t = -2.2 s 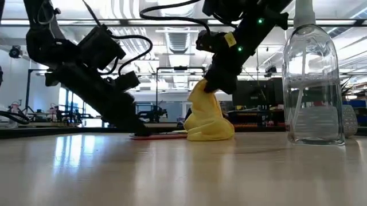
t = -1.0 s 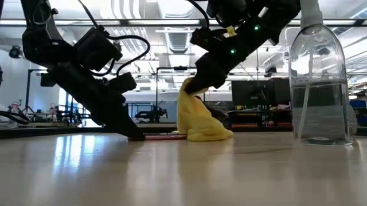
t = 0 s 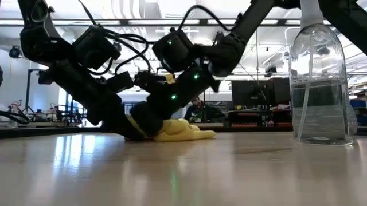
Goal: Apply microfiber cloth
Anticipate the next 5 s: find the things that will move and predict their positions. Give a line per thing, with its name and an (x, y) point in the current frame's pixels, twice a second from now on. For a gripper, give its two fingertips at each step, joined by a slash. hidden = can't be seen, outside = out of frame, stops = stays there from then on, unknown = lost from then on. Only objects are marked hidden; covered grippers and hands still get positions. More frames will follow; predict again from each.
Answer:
yellow microfiber cloth: (172, 128) (189, 129) (194, 113) (195, 116) (196, 118) (194, 121) (190, 125) (186, 128) (190, 129) (189, 128) (187, 127)
phone in pink case: (157, 137) (175, 136) (175, 136) (176, 136) stops
left gripper: (141, 140)/(143, 136) (132, 134)/(135, 131) (146, 122)/(149, 120) (155, 123)/(157, 121) (163, 123)/(166, 121) (164, 132)/(166, 129) (163, 138)/(165, 136) stops
right gripper: (146, 134)/(144, 130) (155, 128)/(153, 125) (178, 85)/(181, 82) (186, 94)/(189, 91) (195, 102)/(197, 100) (185, 108)/(187, 105) (171, 119)/(171, 116) (165, 132)/(163, 129) (174, 133)/(172, 129) (175, 126)/(173, 123) (171, 126)/(169, 123)

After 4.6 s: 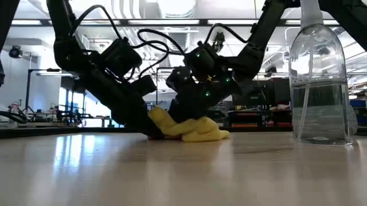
yellow microfiber cloth: (189, 128) (187, 127) (190, 128) (213, 130) (194, 129) (201, 129) (221, 130) (207, 130) (199, 130) (236, 130) (217, 130)
phone in pink case: (178, 136) (178, 136) (178, 136) (178, 136) (178, 136) (178, 136) (178, 136) (176, 136) (168, 136) (163, 136) (162, 137)
clear spray bottle: (319, 79) (319, 79) (319, 79) (319, 79) (319, 79) (335, 78) (352, 77) stops
left gripper: (163, 138)/(165, 136) (162, 139)/(164, 136) (163, 138)/(165, 136) (163, 138)/(165, 136) (163, 138)/(165, 136) (165, 138)/(166, 136) (163, 138)/(165, 136) (160, 138)/(162, 136) (150, 138)/(152, 136) (143, 138)/(146, 136) (143, 138)/(144, 136)
right gripper: (175, 125)/(173, 122) (170, 126)/(169, 123) (173, 128)/(170, 124) (201, 130)/(199, 127) (175, 130)/(173, 127) (185, 134)/(181, 130) (206, 137)/(203, 133) (179, 135)/(177, 131) (167, 132)/(165, 129) (205, 136)/(204, 132) (189, 129)/(187, 125)

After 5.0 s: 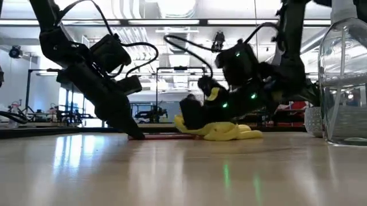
yellow microfiber cloth: (217, 130) (195, 130) (211, 130) (218, 128) (219, 123) (220, 118) (219, 120) (218, 126) stops
phone in pink case: (162, 137) (162, 137) (162, 137) (163, 131) (163, 123) (163, 114) (155, 108) (150, 96) (152, 96) (156, 97) (160, 99)
left gripper: (143, 138)/(144, 136) (143, 138)/(144, 136) (143, 138)/(145, 136) (143, 133)/(145, 130) (142, 125)/(145, 122) (142, 116)/(144, 113) (132, 110)/(138, 105) (125, 98)/(132, 94) (127, 99)/(135, 94) (134, 101)/(139, 96) (140, 104)/(143, 97)
right gripper: (189, 129)/(187, 125) (165, 129)/(163, 126) (186, 136)/(184, 132) (198, 128)/(197, 124) (204, 111)/(204, 107) (209, 94)/(210, 90) (211, 100)/(212, 97) (205, 121)/(206, 118) (200, 119)/(205, 116) (195, 106)/(199, 102) (190, 92)/(193, 89)

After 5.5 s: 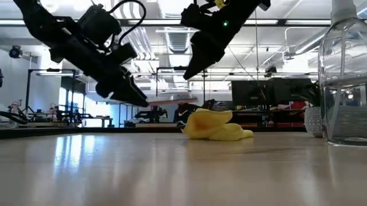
phone in pink case: (165, 101) (166, 99) (167, 98) (167, 98) (168, 99) (169, 99) (169, 98) (169, 95) (168, 94) (167, 91) (160, 74)
left gripper: (146, 106)/(147, 99) (146, 104)/(148, 98) (146, 102)/(149, 97) (146, 102)/(150, 97) (145, 101)/(150, 96) (146, 100)/(151, 95) (146, 99)/(152, 94) (146, 99)/(152, 94) (143, 93)/(151, 90) (138, 86)/(144, 75) (131, 77)/(134, 56)
right gripper: (185, 79)/(187, 76) (186, 75)/(180, 72) (186, 75)/(177, 71) (185, 90)/(188, 87) (186, 99)/(184, 94) (185, 106)/(185, 96) (179, 118)/(185, 94) (178, 115)/(183, 93) (177, 113)/(181, 93) (175, 103)/(180, 86) (166, 85)/(168, 64)

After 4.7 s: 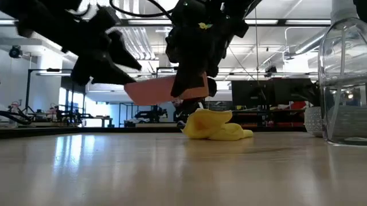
phone in pink case: (167, 89) (156, 64) (145, 40) (135, 20) (129, 13) (127, 14) (126, 15) (126, 17) (126, 18) stops
left gripper: (135, 84)/(140, 68) (128, 72)/(129, 49) (120, 61)/(118, 29) (118, 50)/(112, 13) (120, 45)/(113, 5) (119, 46)/(112, 6) (119, 47)/(112, 9) (119, 48)/(112, 12) (119, 49)/(112, 14) (119, 50)/(112, 16) (119, 50)/(111, 17)
right gripper: (173, 96)/(179, 80) (162, 77)/(160, 53) (151, 57)/(140, 26) (140, 39)/(128, 6) (132, 28)/(125, 0) (128, 28)/(124, 0) (126, 29)/(124, 1) (125, 30)/(125, 2) (125, 32)/(126, 4) (125, 34)/(128, 5) (129, 32)/(132, 6)

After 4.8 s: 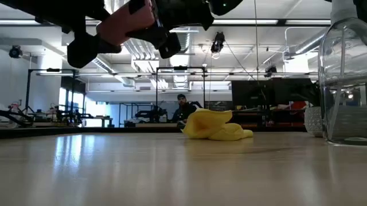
yellow microfiber cloth: (215, 126) (215, 126) (215, 126) (215, 126) (215, 126) (215, 126) (215, 126) (212, 125) (197, 119) (166, 119) (159, 129)
phone in pink case: (126, 20) (123, 21) (122, 32) (126, 60) (125, 86) (110, 103) (109, 102) (117, 105) (122, 121) (127, 122) (124, 135)
left gripper: (119, 50)/(112, 18) (117, 51)/(109, 16) (116, 61)/(110, 30) (115, 85)/(117, 68) (112, 107)/(119, 100) (96, 121)/(96, 111) (97, 122)/(97, 110) (103, 126)/(105, 115) (106, 140)/(108, 131) (111, 138)/(114, 131) (108, 141)/(111, 132)
right gripper: (126, 35)/(128, 6) (133, 28)/(138, 5) (153, 31)/(155, 14) (189, 46)/(182, 36) (217, 65)/(205, 60) (212, 94)/(212, 90) (208, 111)/(212, 108) (205, 112)/(209, 109) (183, 93)/(187, 92) (143, 92)/(148, 91) (120, 117)/(125, 115)

